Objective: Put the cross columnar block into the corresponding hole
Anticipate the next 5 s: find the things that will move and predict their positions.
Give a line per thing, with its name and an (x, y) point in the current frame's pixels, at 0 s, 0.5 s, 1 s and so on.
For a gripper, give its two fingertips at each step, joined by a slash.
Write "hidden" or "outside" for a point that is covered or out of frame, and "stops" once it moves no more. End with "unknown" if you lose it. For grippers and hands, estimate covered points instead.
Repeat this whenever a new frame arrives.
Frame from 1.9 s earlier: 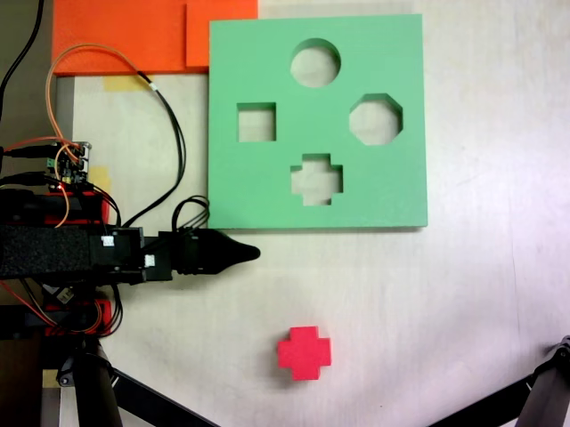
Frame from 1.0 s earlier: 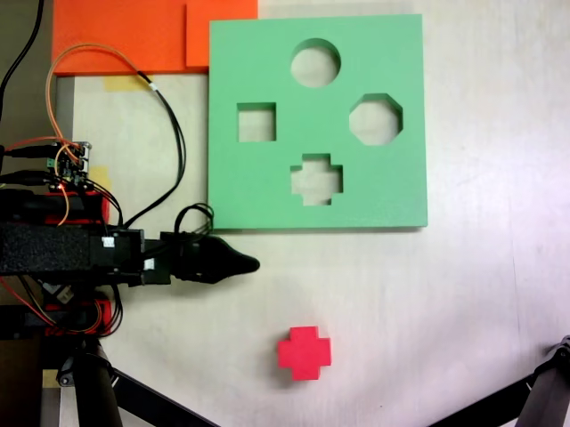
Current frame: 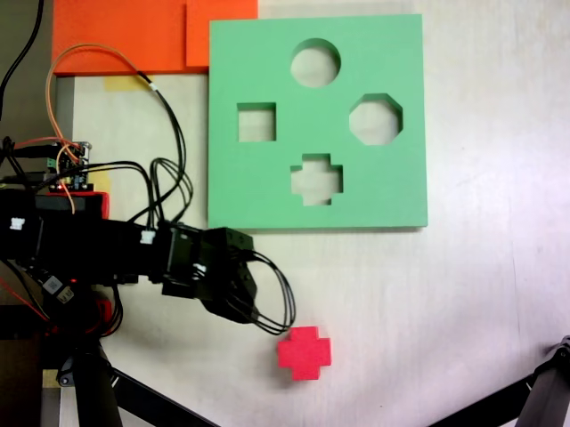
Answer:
red cross-shaped block: (305, 353) (305, 353) (305, 353) (305, 353) (305, 350) (308, 342) (304, 247) (309, 179) (313, 164) stops
black robot gripper: (244, 255)/(252, 318) (282, 294)/(281, 368) (301, 317)/(294, 397) (306, 325)/(300, 404) (307, 327)/(303, 379) (307, 315)/(303, 366) (300, 219)/(296, 271) (305, 151)/(301, 203) (311, 137)/(306, 188) stops

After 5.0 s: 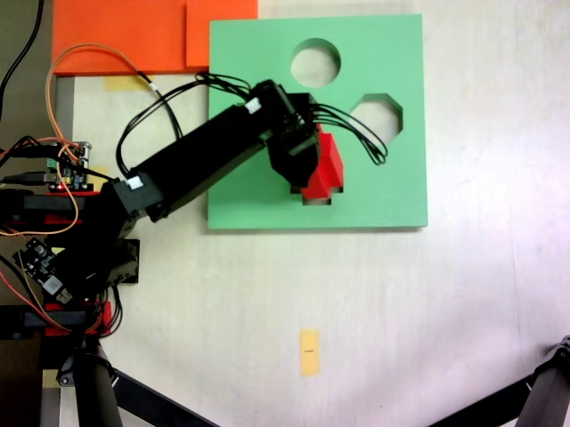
red cross-shaped block: (311, 162) (307, 163) (303, 164) (306, 165) (309, 168) (313, 172) (315, 177) stops
black robot gripper: (308, 134)/(303, 185) (303, 136)/(297, 188) (298, 137)/(293, 189) (302, 139)/(297, 190) (306, 141)/(301, 192) (313, 146)/(308, 197) (317, 151)/(311, 223) (269, 160)/(276, 231) (243, 179)/(255, 239) (249, 213)/(257, 248) (256, 246)/(259, 257)

